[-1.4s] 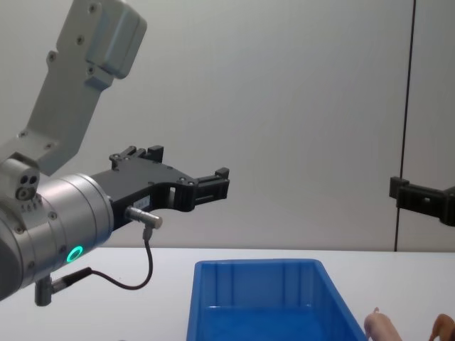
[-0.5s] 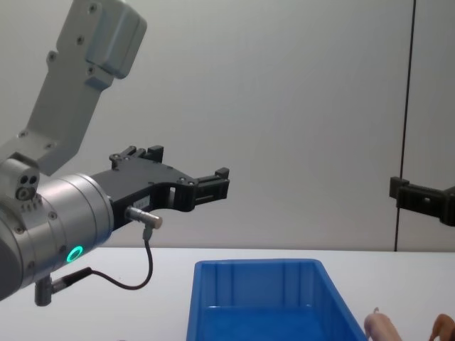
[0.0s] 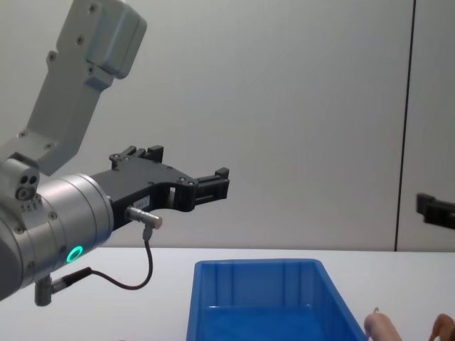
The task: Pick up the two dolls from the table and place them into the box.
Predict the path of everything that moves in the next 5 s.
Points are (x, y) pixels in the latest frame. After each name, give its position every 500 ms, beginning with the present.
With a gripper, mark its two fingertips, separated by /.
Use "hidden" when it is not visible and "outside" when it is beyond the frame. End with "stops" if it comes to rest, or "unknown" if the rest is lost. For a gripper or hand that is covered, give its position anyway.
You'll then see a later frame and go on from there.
brown toy lion: (450, 336) (450, 336) (450, 336) (450, 336) (450, 336) (445, 315) (430, 267) (369, 235) (323, 268) (314, 340) hidden
right gripper: (422, 203)/(454, 185) (431, 248)/(454, 228) (440, 292)/(454, 272) (449, 337)/(454, 315) (451, 339)/(454, 324) (445, 320)/(454, 308) (422, 271)/(444, 260) (360, 241)/(384, 231) (315, 275)/(339, 263) (294, 303)/(338, 280) (314, 302)/(368, 277)

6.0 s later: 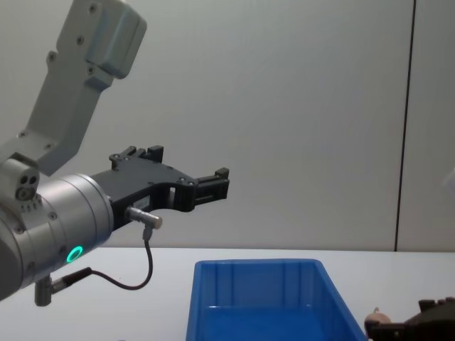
pink toy pig: (385, 334) (385, 334) (384, 332) (382, 303) (381, 273) (343, 232) (257, 313) (237, 330) stops
left gripper: (223, 178)/(158, 152) (223, 178)/(158, 152) (223, 178)/(158, 152) (223, 178)/(158, 152) (223, 178)/(158, 152) (223, 178)/(158, 152) (223, 178)/(158, 152) (223, 178)/(158, 152) (219, 184)/(154, 157) (195, 220)/(131, 192) (166, 262)/(104, 233)
right gripper: (370, 329)/(425, 307) (372, 340)/(412, 324) (380, 340)/(403, 335) (376, 313)/(400, 304) (372, 284)/(397, 274) (334, 246)/(360, 234) (302, 273)/(344, 253) (323, 276)/(375, 252) (358, 272)/(412, 247) (370, 270)/(425, 245) (378, 269)/(432, 244)

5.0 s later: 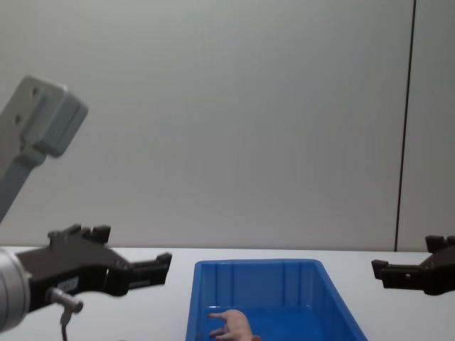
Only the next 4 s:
pink toy pig: (236, 330) (236, 330) (236, 330) (236, 330) (236, 330) (236, 330) (236, 330) (238, 330) (249, 330)
blue toy figure: (122, 340) (122, 340) (122, 340) (122, 340) (122, 340) (125, 335) (145, 298) (195, 247) (233, 314)
left gripper: (166, 262)/(104, 233) (156, 307)/(98, 277) (150, 337)/(96, 314) (149, 340)/(99, 333) (146, 340)/(101, 340) (134, 338)/(113, 335) (155, 310)/(132, 294) (205, 240)/(180, 222) (252, 220)/(210, 190)

